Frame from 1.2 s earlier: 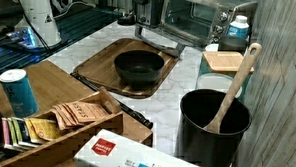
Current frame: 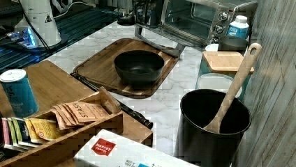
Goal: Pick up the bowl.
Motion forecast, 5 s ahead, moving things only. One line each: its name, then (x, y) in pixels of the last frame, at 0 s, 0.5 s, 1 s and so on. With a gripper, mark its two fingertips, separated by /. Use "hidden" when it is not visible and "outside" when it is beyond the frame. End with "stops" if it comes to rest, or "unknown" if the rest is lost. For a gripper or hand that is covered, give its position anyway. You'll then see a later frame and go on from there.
black bowl: (139, 67) (139, 67) (139, 67) (139, 67) (139, 67) (140, 67) (143, 68) (146, 68) (148, 64) (151, 55) (153, 45)
robot gripper: outside (100, 39)/(132, 42) (105, 48)/(135, 49) (108, 59)/(138, 58) (106, 68)/(135, 66) (108, 72)/(133, 71) (113, 72)/(130, 70) (118, 71)/(126, 70) (123, 68)/(125, 66) (125, 59)/(128, 57) (128, 50)/(130, 48)

